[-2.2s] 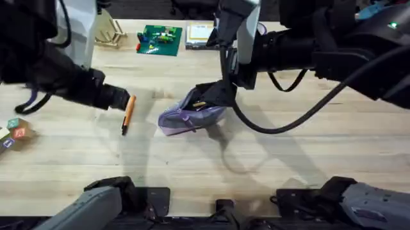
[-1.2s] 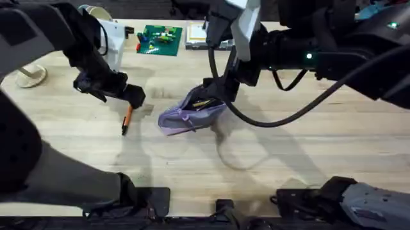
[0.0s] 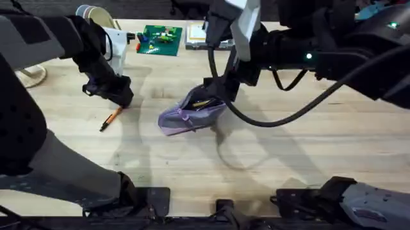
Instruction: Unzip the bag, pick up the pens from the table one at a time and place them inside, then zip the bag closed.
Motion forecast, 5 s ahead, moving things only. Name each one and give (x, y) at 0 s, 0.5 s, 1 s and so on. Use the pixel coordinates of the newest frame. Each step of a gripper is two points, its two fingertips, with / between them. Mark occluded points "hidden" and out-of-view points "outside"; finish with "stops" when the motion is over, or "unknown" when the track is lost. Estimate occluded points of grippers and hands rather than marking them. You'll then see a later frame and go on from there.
orange pen: (114, 117) (119, 111) (147, 84) (191, 64) (204, 89) (192, 111) (198, 115) hidden hidden hidden hidden
robot's left gripper: (126, 103)/(126, 103) (132, 98)/(132, 98) (160, 68)/(160, 68) (204, 40)/(204, 40) (218, 71)/(219, 72) (204, 105)/(204, 105) (192, 98)/(216, 114) (194, 87)/(220, 105) (154, 75)/(181, 105) (115, 86)/(144, 125) (114, 77)/(142, 111)
robot's right gripper: (203, 77)/(216, 39) (204, 75)/(218, 36) (223, 75)/(241, 31) (240, 93)/(257, 49) stops

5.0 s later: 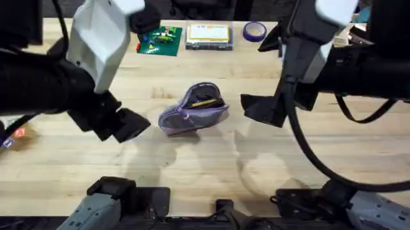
robot's left gripper: (114, 77)/(142, 111) (121, 74)/(144, 112) (120, 74)/(138, 106) (146, 88)/(149, 121) (152, 93)/(149, 125) stops
robot's right gripper: (241, 93)/(258, 49) (230, 102)/(242, 61) (209, 94)/(227, 57) (201, 82)/(230, 69) (184, 101)/(213, 89) (174, 114)/(204, 98) (170, 126)/(202, 115) (162, 121)/(194, 115) (161, 114)/(190, 110) (169, 110)/(185, 108) (174, 110)/(180, 109)

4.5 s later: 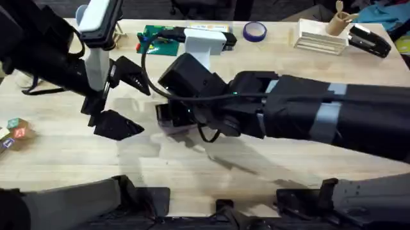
robot's left gripper: (151, 94)/(147, 126) (151, 94)/(147, 126) (151, 94)/(147, 126) (151, 93)/(147, 126) (151, 92)/(147, 125) (150, 87)/(149, 118) (162, 88)/(163, 111) (173, 90)/(173, 111) (176, 101)/(176, 101) stops
robot's right gripper: (169, 110)/(185, 108) (174, 110)/(180, 109) (179, 107)/(180, 107) (179, 98)/(179, 98) (177, 93)/(177, 93) (176, 92)/(176, 92) (175, 92)/(175, 92) (176, 91)/(176, 91) (178, 90)/(178, 90) (189, 87)/(189, 87) (220, 77)/(220, 77)

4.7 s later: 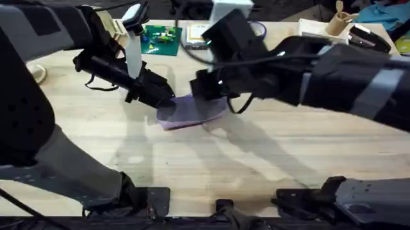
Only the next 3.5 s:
robot's left gripper: (177, 100)/(177, 100) (177, 100)/(177, 101) (180, 99)/(180, 99) (180, 100)/(180, 100) (177, 101)/(177, 101) (177, 94)/(176, 111) (177, 91)/(176, 113) (170, 83)/(169, 108)
robot's right gripper: (200, 86)/(200, 86) (233, 76)/(233, 76) (241, 86)/(242, 86) (239, 89)/(239, 89) (229, 76)/(257, 69) (227, 80)/(253, 65) stops

